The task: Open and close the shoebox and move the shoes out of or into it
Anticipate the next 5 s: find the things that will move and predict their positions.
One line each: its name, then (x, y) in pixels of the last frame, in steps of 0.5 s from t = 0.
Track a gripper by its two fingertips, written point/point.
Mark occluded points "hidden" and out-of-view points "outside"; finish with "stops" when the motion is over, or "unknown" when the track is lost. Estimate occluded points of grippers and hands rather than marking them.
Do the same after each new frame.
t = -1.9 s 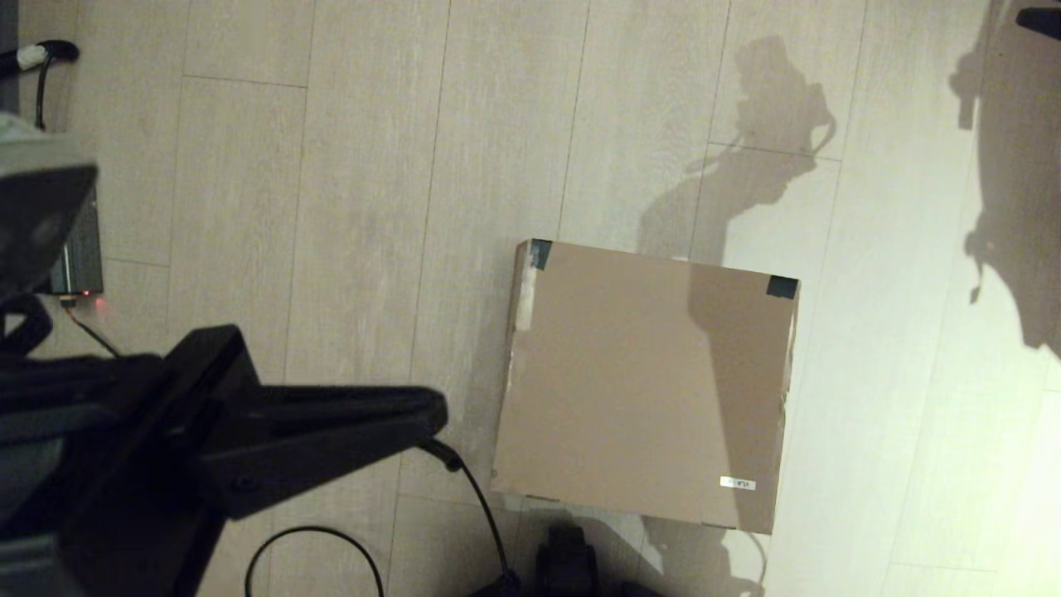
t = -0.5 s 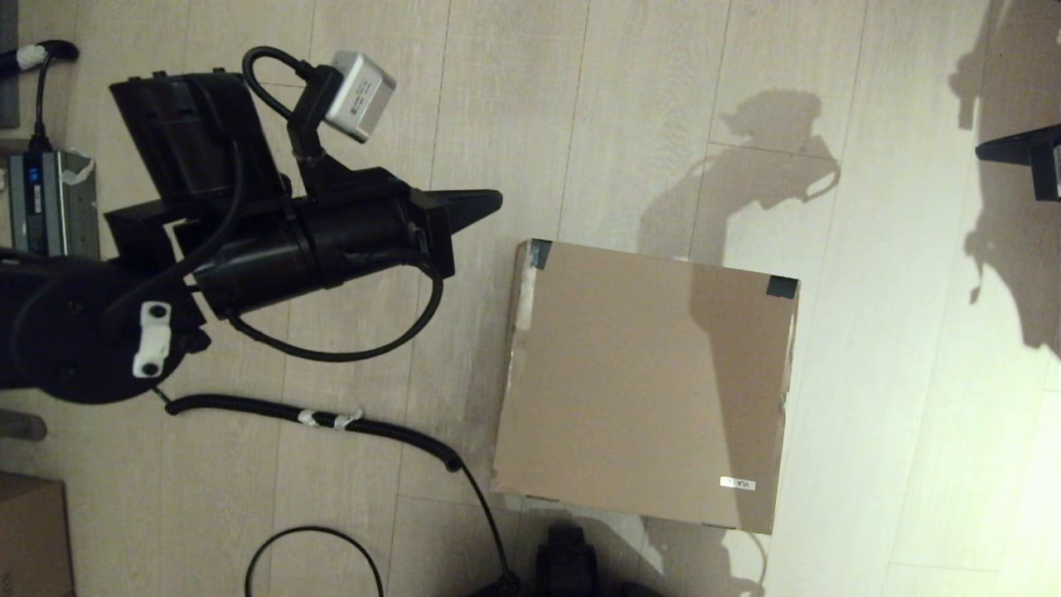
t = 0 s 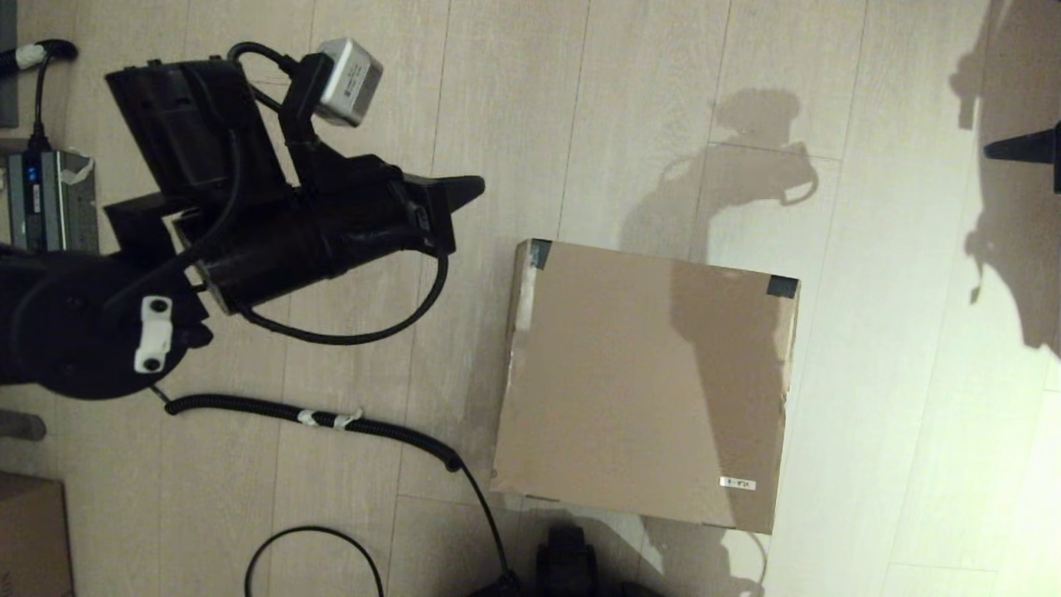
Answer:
robot's left gripper: (474, 188)/(476, 189) (596, 35)/(602, 34) outside (398, 60)/(401, 60) outside outside outside outside outside outside outside
robot's right gripper: (989, 150)/(992, 149) outside outside outside outside outside outside outside outside outside outside

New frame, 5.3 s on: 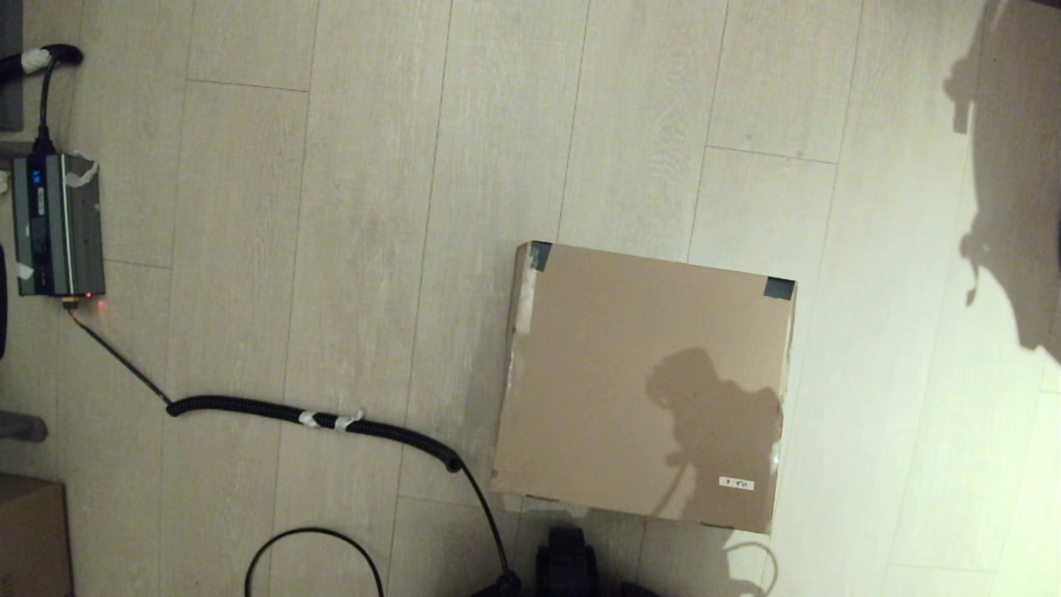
robot's left gripper: outside outside (89, 178)/(92, 178) (258, 176)/(260, 177) (343, 220)/(345, 221) (408, 301)/(409, 302) (439, 395)/(441, 395) (449, 445)/(451, 446) (464, 451)/(465, 452) (470, 460)/(472, 461) (477, 468)/(478, 470)
robot's right gripper: outside outside outside (986, 289)/(989, 288) (904, 253)/(907, 252) (891, 310)/(893, 308) (870, 392)/(872, 391) (850, 446)/(851, 445) (809, 450)/(810, 448) (804, 480)/(804, 479) (783, 481)/(784, 479)

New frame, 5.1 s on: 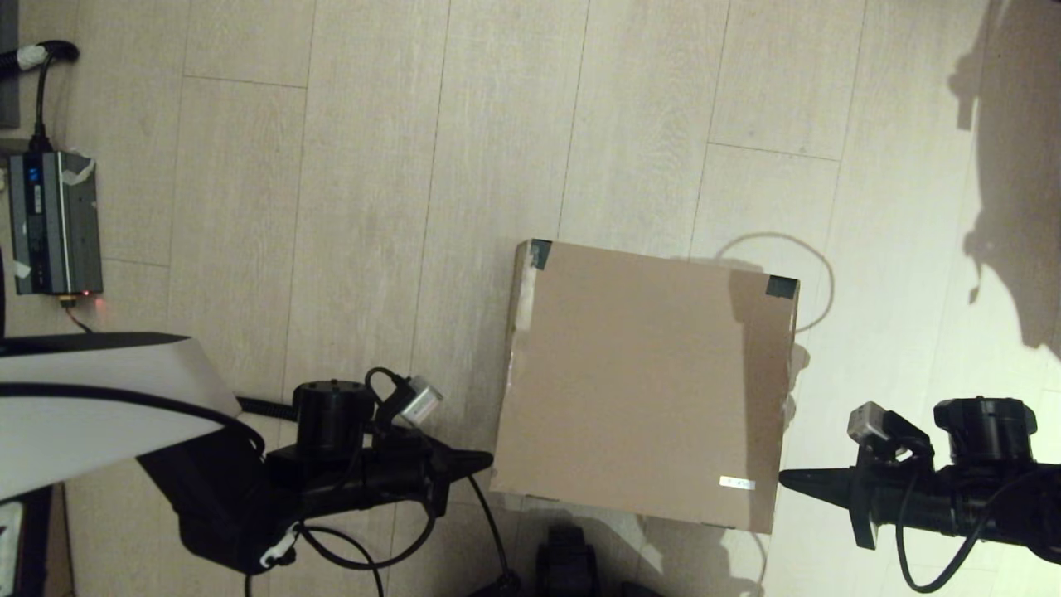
brown cardboard shoebox: (645, 385) (644, 385) (642, 385) (642, 387) (645, 392) (662, 393) (678, 387) (687, 331) (696, 275) (696, 207) (660, 222)
white sneaker: hidden hidden hidden hidden hidden hidden hidden hidden (570, 328) (547, 294) (545, 292)
white sneaker: hidden hidden hidden hidden hidden hidden hidden hidden (665, 350) (638, 333) (637, 332)
robot's left gripper: (477, 470)/(479, 472) (481, 471)/(482, 473) (483, 477)/(484, 479) (482, 462)/(483, 464) (485, 461)/(487, 463) (489, 441)/(490, 443) (494, 398)/(496, 399) (505, 300)/(507, 301) (514, 187)/(516, 188) (557, 134)/(559, 135) (596, 129)/(597, 130)
robot's right gripper: (782, 483)/(783, 481) (767, 495)/(767, 493) (756, 493)/(756, 491) (759, 478)/(760, 476) (767, 456)/(768, 454) (781, 431)/(781, 430) (810, 367)/(810, 366) (851, 289)/(853, 288) (906, 183)/(907, 182) (968, 94)/(971, 93) (980, 91)/(983, 90)

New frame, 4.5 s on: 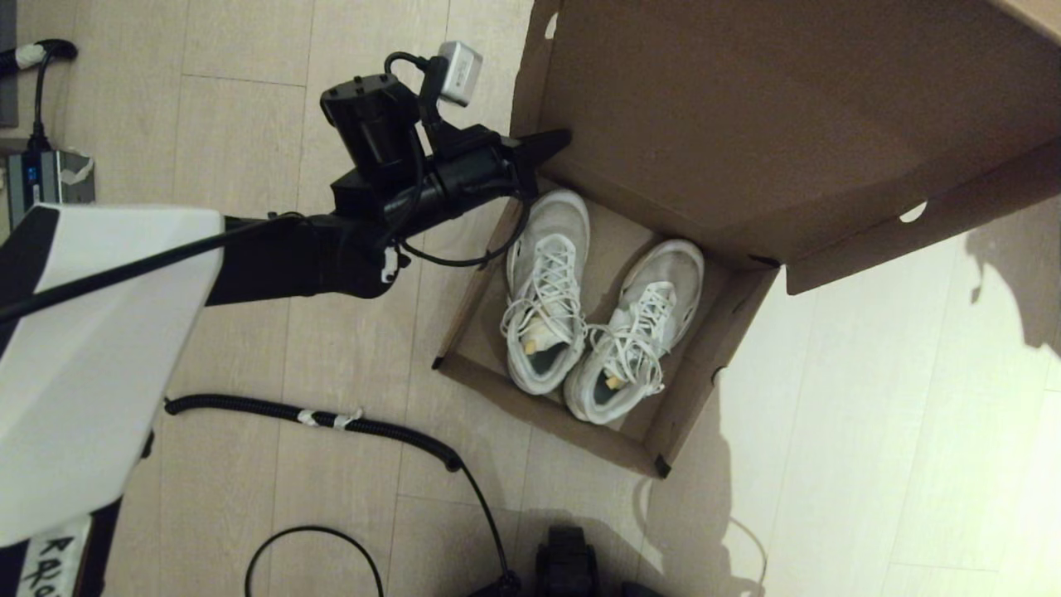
brown cardboard shoebox: (696, 202) (658, 223) (648, 231) (648, 232) (648, 232) (649, 233) (657, 238) (676, 249) (680, 249) stops
white sneaker: (545, 292) (545, 292) (545, 292) (545, 292) (545, 292) (547, 292) (556, 298) (581, 317) (585, 320) (587, 321) (593, 326)
white sneaker: (637, 332) (637, 332) (637, 332) (637, 332) (637, 332) (638, 332) (646, 337) (672, 351) (676, 353) (679, 353) (686, 353)
robot's left gripper: (560, 137)/(562, 138) (594, 128)/(596, 129) (496, 124)/(498, 124) (477, 174)/(478, 175) (467, 215)/(469, 216) (472, 237)/(474, 238) (493, 278)/(494, 279) (508, 306)/(509, 307) (488, 335)/(489, 336) (492, 369)/(493, 370) (511, 387)/(512, 388)
robot's right gripper: (968, 94)/(971, 93) (982, 91)/(985, 89) (961, 90)/(964, 88) (864, 147)/(866, 147) (829, 165)/(830, 166) (823, 176)/(825, 177) (823, 169)/(824, 170) (839, 165)/(841, 166) (882, 123)/(884, 124) (964, 98)/(966, 98) (963, 109)/(966, 109)

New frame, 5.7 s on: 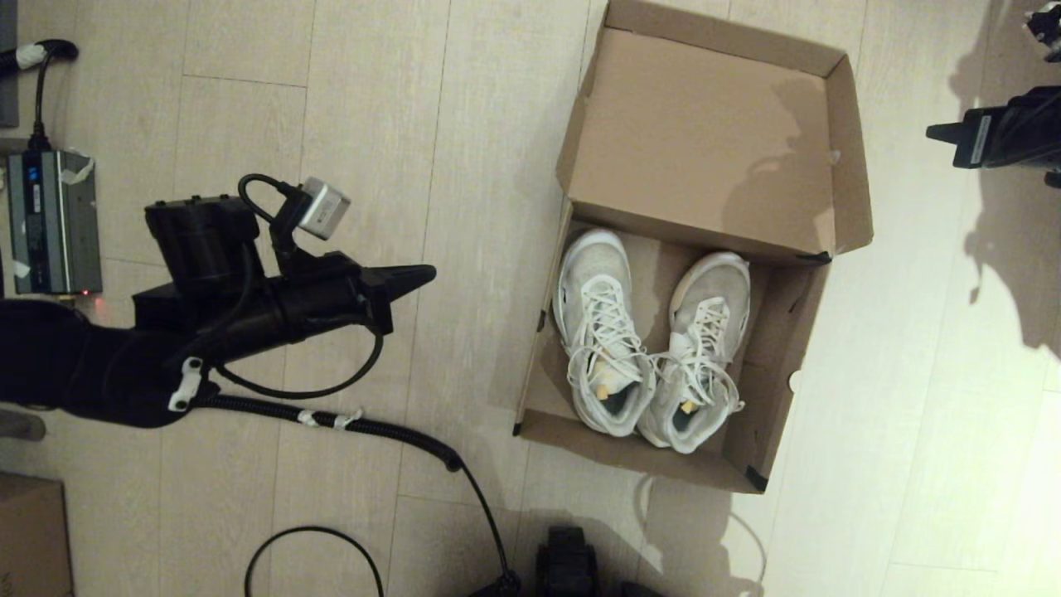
robot's left gripper: (422, 280)/(423, 281) (404, 262)/(406, 263) (289, 224)/(291, 225) (117, 267)/(121, 268) outside outside outside stops
robot's right gripper: (930, 134)/(933, 134) (959, 99)/(962, 99) (894, 104)/(895, 104) (900, 98)/(902, 99) (931, 94)/(933, 94) (969, 133)/(971, 133) (1008, 120)/(1010, 119) (889, 63)/(891, 63) (776, 239)/(779, 239) (788, 341)/(791, 341) (740, 439)/(744, 439)

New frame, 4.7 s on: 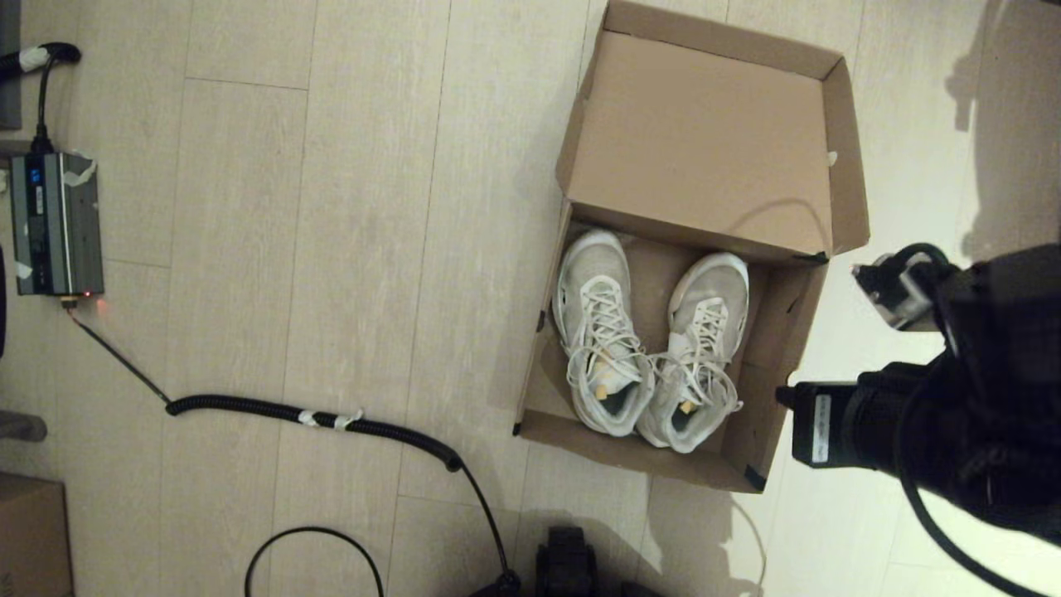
brown cardboard shoebox: (691, 245) (691, 245) (691, 245) (691, 245) (691, 245) (691, 245) (691, 245) (691, 243) (694, 230) (698, 195) (700, 186)
white sneaker: (602, 332) (602, 332) (602, 332) (602, 332) (602, 332) (602, 332) (602, 332) (604, 330) (621, 324) (646, 281) (673, 247)
white sneaker: (696, 353) (696, 353) (696, 353) (696, 353) (696, 353) (696, 353) (696, 353) (694, 347) (705, 333) (740, 287) (779, 255)
robot's right gripper: (775, 396)/(779, 396) (690, 449)/(713, 448) (635, 458)/(701, 456) (616, 436)/(695, 439) (618, 421)/(700, 428) (614, 399)/(691, 413) (624, 387)/(672, 399) (641, 388)/(655, 391) (655, 381)/(671, 383) (694, 335)/(714, 336) (748, 294)/(770, 296)

